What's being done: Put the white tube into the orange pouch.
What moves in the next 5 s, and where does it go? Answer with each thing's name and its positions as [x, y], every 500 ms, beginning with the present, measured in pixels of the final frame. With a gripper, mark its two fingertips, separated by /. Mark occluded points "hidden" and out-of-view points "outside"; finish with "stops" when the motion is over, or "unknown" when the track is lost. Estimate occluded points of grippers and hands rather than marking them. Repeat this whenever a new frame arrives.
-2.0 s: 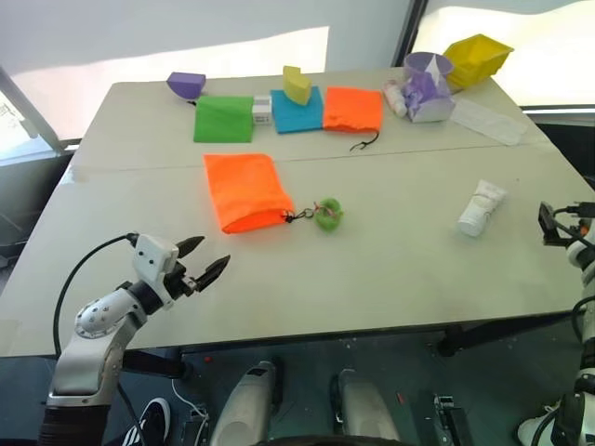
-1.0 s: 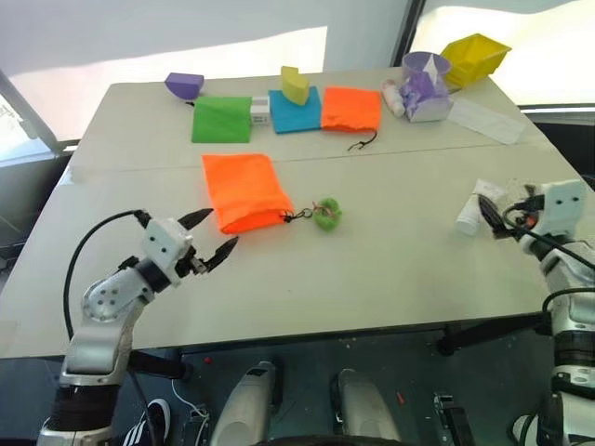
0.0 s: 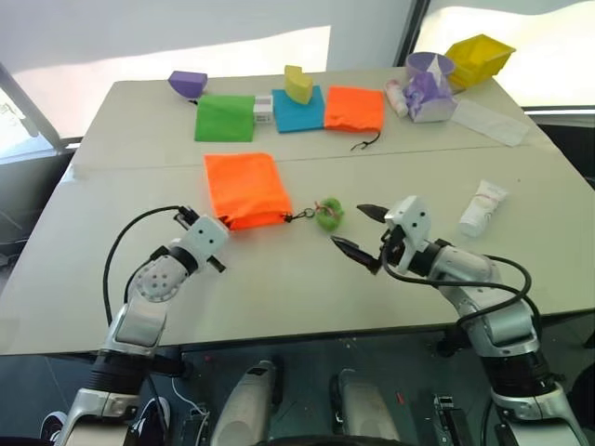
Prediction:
orange drawstring pouch: [246, 191] [248, 197] [250, 202] [252, 205] [251, 206] [251, 206] [248, 207] [246, 208] [242, 210] [234, 211] [226, 213]
white tube: [481, 208] [481, 208] [481, 208] [481, 208] [482, 206] [482, 204] [419, 207] [350, 232] [288, 254] [290, 247] [292, 240]
green fuzzy pull ring: [328, 214] [328, 214] [328, 214] [328, 214] [328, 214] [328, 214] [328, 213] [326, 213] [322, 212] [315, 212] [308, 212]
left gripper: [226, 216]/[232, 222] [239, 226]/[245, 230] [252, 235]/[258, 238] [261, 241]/[266, 244] [262, 243]/[267, 246] [263, 245]/[268, 248] [262, 245]/[267, 248] [259, 244]/[265, 247] [257, 245]/[262, 248] [251, 245]/[257, 248] [246, 245]/[251, 248]
right gripper: [356, 206]/[330, 237] [405, 204]/[374, 229] [454, 202]/[419, 222] [490, 209]/[453, 217] [487, 215]/[456, 218] [484, 220]/[460, 219] [426, 222]/[403, 229] [361, 238]/[343, 255] [304, 252]/[288, 277] [308, 247]/[293, 272] [312, 243]/[298, 268]

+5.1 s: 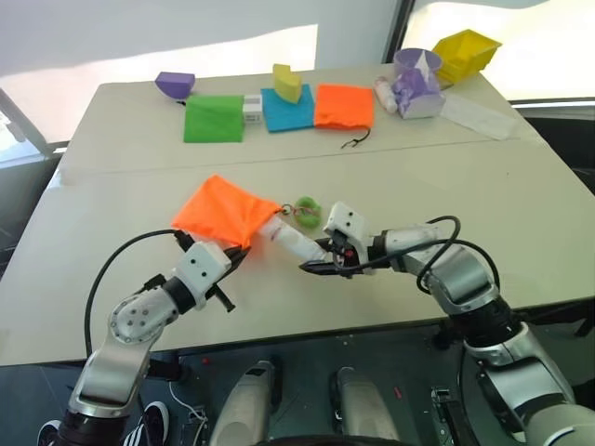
orange drawstring pouch: [224, 213] [222, 215] [209, 218] [211, 220] [214, 221] [206, 219] [202, 216] [198, 219] [195, 220] [193, 220] [183, 225]
white tube: [292, 239] [274, 253] [256, 247] [268, 251] [284, 256] [270, 261] [256, 258] [254, 255] [251, 252] [242, 254] [240, 246]
green fuzzy pull ring: [307, 212] [305, 212] [298, 212] [299, 212] [300, 213] [300, 213] [298, 213] [289, 216] [280, 219] [271, 221] [265, 222]
left gripper: [244, 245]/[250, 248] [242, 251]/[247, 254] [232, 256]/[238, 258] [231, 258]/[237, 261] [230, 261]/[236, 264] [216, 253]/[221, 256] [205, 245]/[209, 248] [204, 251]/[208, 254] [203, 255]/[208, 258] [206, 255]/[211, 257] [195, 252]/[199, 255]
right gripper: [312, 242]/[299, 267] [296, 253]/[284, 278] [278, 247]/[265, 271] [290, 250]/[278, 275] [308, 253]/[297, 280] [299, 261]/[287, 289] [286, 260]/[272, 289] [283, 256]/[269, 284] [278, 252]/[263, 280] [263, 253]/[248, 280] [267, 247]/[252, 273]

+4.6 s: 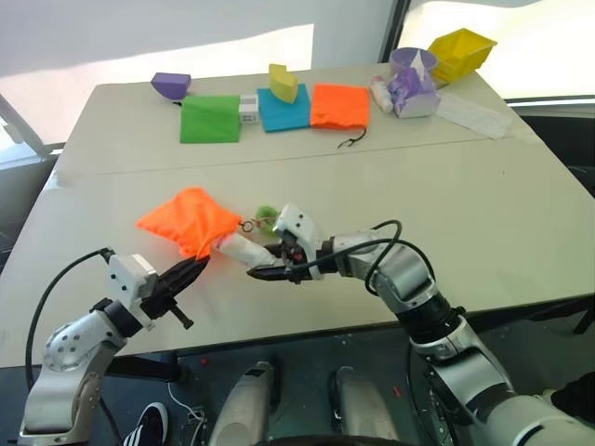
orange drawstring pouch: [191, 221] [181, 226] [172, 230] [168, 230] [170, 230] [172, 231] [175, 232] [178, 235] [178, 243] [179, 250] [180, 256]
white tube: [238, 248] [241, 246] [243, 244] [235, 248] [233, 251] [233, 253] [232, 251] [227, 245] [214, 254] [201, 262] [192, 269]
green fuzzy pull ring: [269, 221] [264, 222] [259, 224] [258, 224] [258, 224] [258, 224] [257, 223] stops
left gripper: [205, 255]/[210, 257] [192, 252]/[197, 254] [179, 249]/[183, 251] [163, 241]/[166, 243] [168, 244]/[171, 247] [181, 250]/[184, 253] [194, 254]/[197, 257] [197, 263]/[200, 266] [204, 274]/[207, 277] [211, 285]/[214, 289] [215, 293]/[219, 297]
right gripper: [261, 246]/[246, 272] [268, 247]/[253, 273] [275, 247]/[260, 273] [270, 251]/[255, 280] [265, 252]/[250, 282] [261, 253]/[246, 281] [259, 251]/[245, 279] [249, 244]/[237, 271] [238, 253]/[228, 278] [226, 262]/[218, 286] [222, 266]/[216, 291]

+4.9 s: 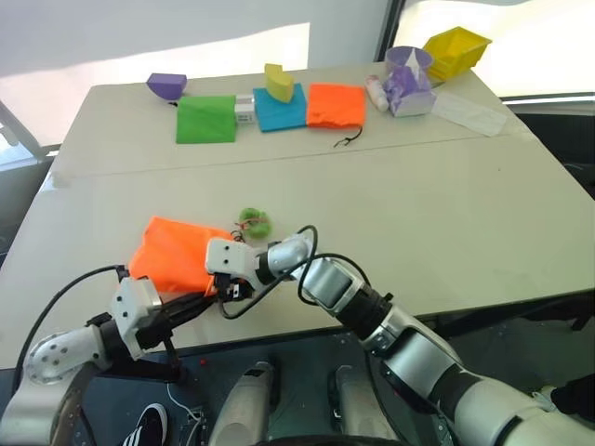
orange drawstring pouch: [179, 256] [180, 260] [181, 264] [181, 264] [180, 265] [181, 264] [198, 259] [234, 250] [238, 258] [241, 264] [245, 265]
green fuzzy pull ring: [253, 223] [253, 223] [253, 223] [251, 223] [248, 223] [255, 214] [298, 217] [373, 252] [373, 263] [370, 256] [362, 233]
left gripper: [215, 293]/[218, 296] [215, 294]/[219, 297] [216, 295]/[219, 297] [218, 295]/[221, 298] [218, 296]/[222, 299] [219, 293]/[223, 296] [228, 280]/[232, 284] [245, 259]/[251, 263] [241, 269]/[248, 283] [235, 272]/[244, 298] [278, 241]/[288, 268]
right gripper: [218, 269]/[211, 292] [242, 256]/[237, 287] [266, 243]/[262, 282] [261, 223]/[252, 254] [251, 210]/[238, 234] [259, 208]/[252, 224] [302, 215]/[296, 226] [381, 255]/[375, 265] [382, 265]/[376, 277] [379, 257]/[373, 269] [372, 236]/[365, 248]

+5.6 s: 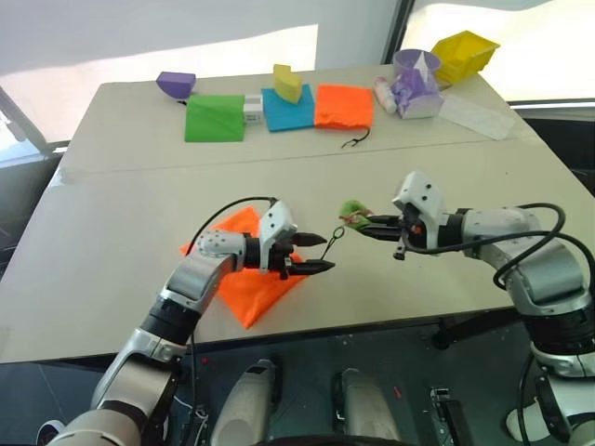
orange drawstring pouch: [246, 266] [246, 266] [246, 266] [248, 265] [249, 264] [250, 262] [254, 258] stops
green fuzzy pull ring: [355, 214] [355, 214] [355, 214] [355, 214] [353, 205] [351, 195] [371, 162] [388, 151] [382, 188] [372, 229] [372, 229]
left gripper: [327, 241]/[336, 265] [332, 250]/[339, 265] [332, 250]/[338, 264] [333, 251]/[336, 258] [330, 256]/[332, 261] [326, 262]/[328, 266] [316, 268]/[318, 273] [308, 276]/[309, 280] [298, 249]/[306, 266] [245, 207]/[268, 237] [188, 212]/[218, 234]
right gripper: [364, 217]/[357, 230] [364, 217]/[357, 230] [364, 217]/[357, 229] [365, 216]/[358, 228] [367, 206]/[358, 217] [368, 194]/[359, 204] [386, 161]/[379, 169] [402, 148]/[395, 155] [399, 173]/[386, 191] [384, 208]/[364, 243] [374, 226]/[355, 261]

